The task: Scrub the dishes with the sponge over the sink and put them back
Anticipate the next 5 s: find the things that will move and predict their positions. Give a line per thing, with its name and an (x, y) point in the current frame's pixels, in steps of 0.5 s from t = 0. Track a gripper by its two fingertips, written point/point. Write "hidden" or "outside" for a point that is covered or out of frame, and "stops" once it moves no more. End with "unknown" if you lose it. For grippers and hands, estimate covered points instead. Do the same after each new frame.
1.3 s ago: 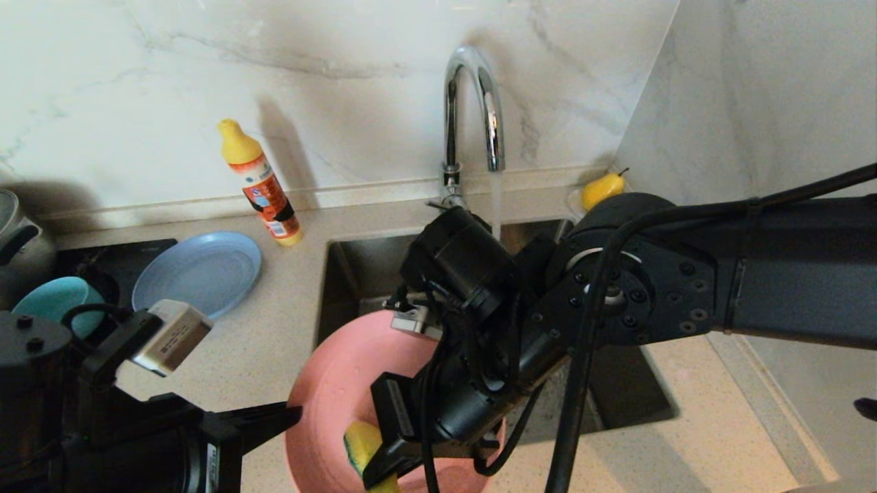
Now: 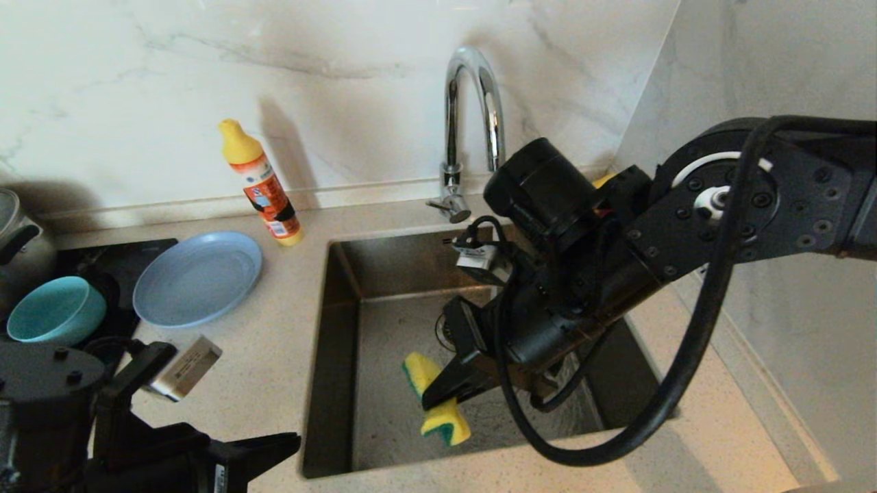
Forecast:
yellow and green sponge: (436, 398) (484, 392) (531, 385) (566, 382) (576, 386) (590, 396) (601, 402) (621, 409) (646, 407) (670, 399) (692, 389)
robot's left gripper: (294, 442)/(295, 442) (268, 477)/(268, 477) (234, 479)/(235, 479) (225, 488)/(226, 488) (202, 453)/(203, 453) (95, 432)/(96, 432) outside outside outside outside outside
robot's right gripper: (430, 399)/(431, 399) (511, 385)/(513, 385) (543, 376)/(544, 376) (559, 381)/(560, 382) (564, 385)/(565, 386) (583, 392)/(584, 392) (594, 401)/(595, 402) (611, 412)/(613, 412) (638, 422)/(639, 422) (650, 404)/(651, 404) (691, 393)/(693, 393)

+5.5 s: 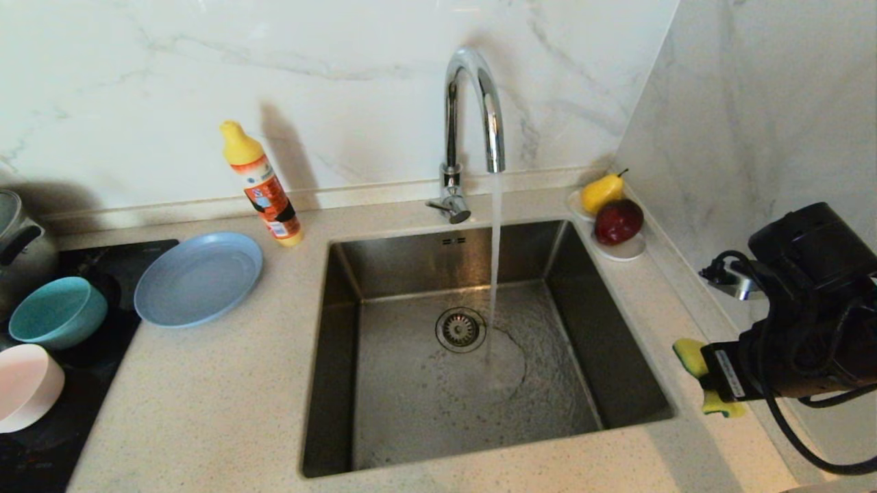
yellow and green sponge: (708, 378) (703, 373) (703, 366) (695, 358) (686, 358) stops
robot's right gripper: (708, 382)/(710, 382) (706, 379)/(707, 378) (707, 371)/(709, 371) (698, 371)/(699, 371) (687, 366)/(688, 366) (686, 369)/(687, 369) (673, 371)/(706, 369) (661, 363)/(716, 361) (654, 339)/(693, 336) (646, 315)/(647, 315) (649, 327)/(650, 327)

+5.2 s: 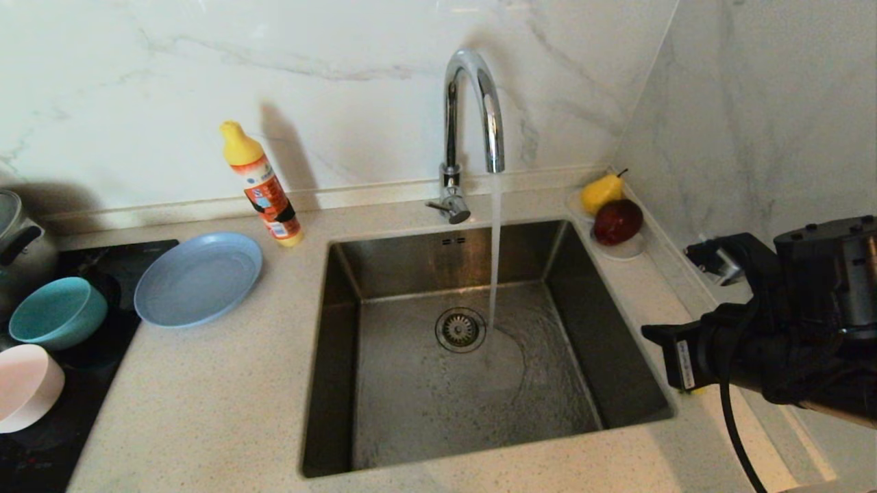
robot's right gripper: (651, 329)/(652, 329) (663, 350)/(664, 350) (706, 428)/(707, 427) (784, 471)/(786, 471) outside outside outside stops

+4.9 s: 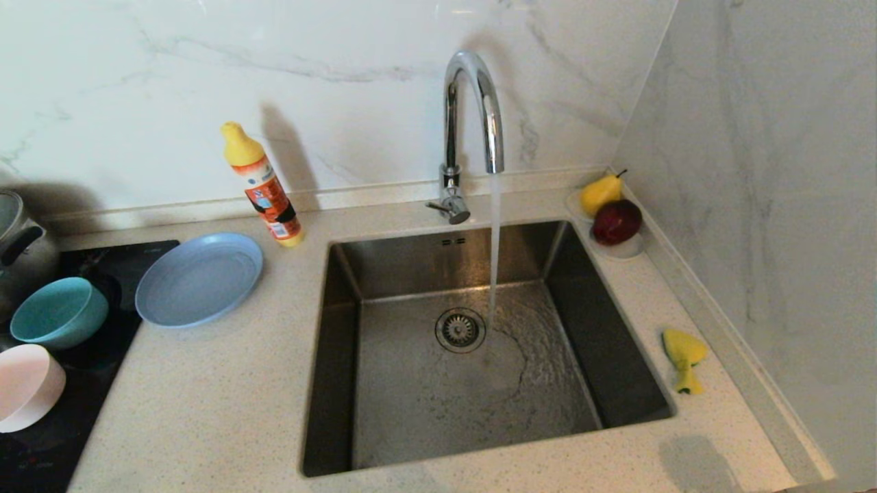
robot's left gripper: outside outside outside outside outside (177, 211)/(178, 211) (297, 211)/(297, 211) (376, 238)/(376, 238) (429, 258)/(429, 257) (435, 246)/(435, 246) (440, 222)/(441, 221)

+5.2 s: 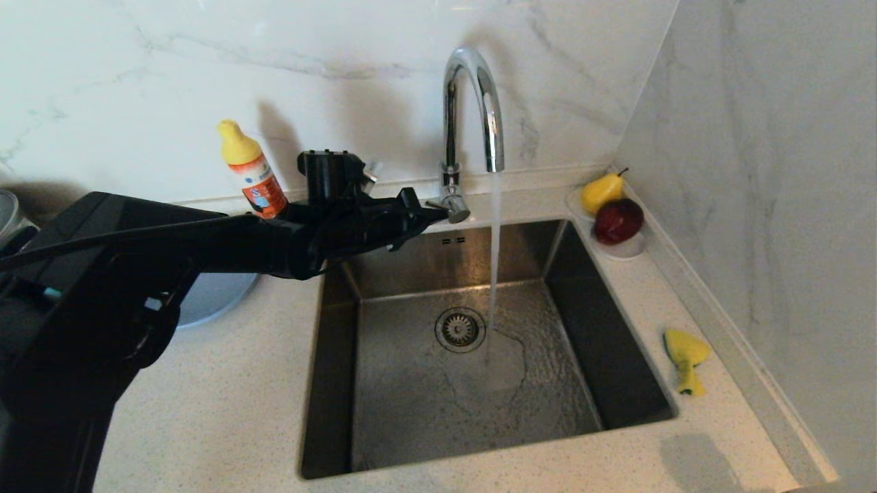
robot's left gripper: (442, 215)/(442, 215) (444, 207)/(445, 206) (437, 204)/(438, 204) (432, 196)/(432, 195) (421, 189)/(422, 188) (375, 198)/(376, 198) (165, 190)/(166, 190) outside outside outside outside

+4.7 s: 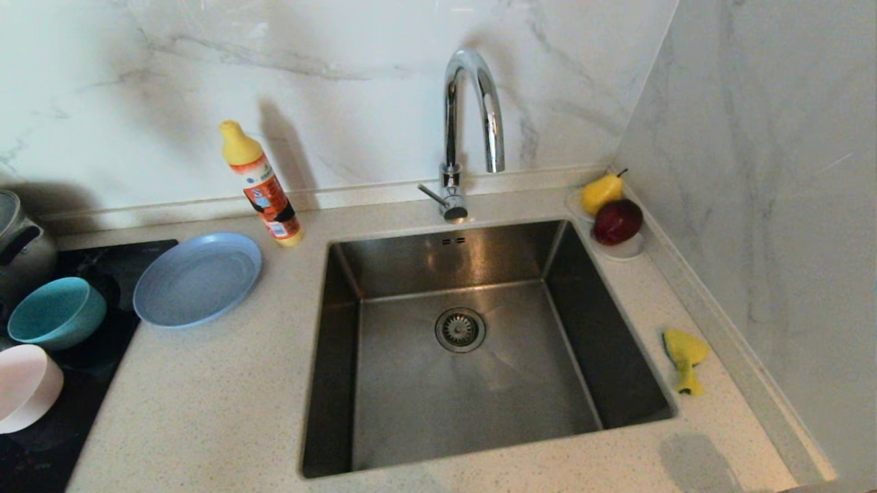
pale pink bowl: (19, 388) (19, 388) (19, 388) (19, 388) (19, 388) (19, 388) (19, 388) (19, 388) (19, 390) (19, 393) (39, 379)
robot's left gripper: outside outside outside/(6, 382) outside/(31, 388) outside/(49, 390) outside/(44, 361) outside/(54, 357) outside/(62, 375) (31, 404)/(33, 403) (14, 409)/(15, 409) (72, 339)/(73, 338)

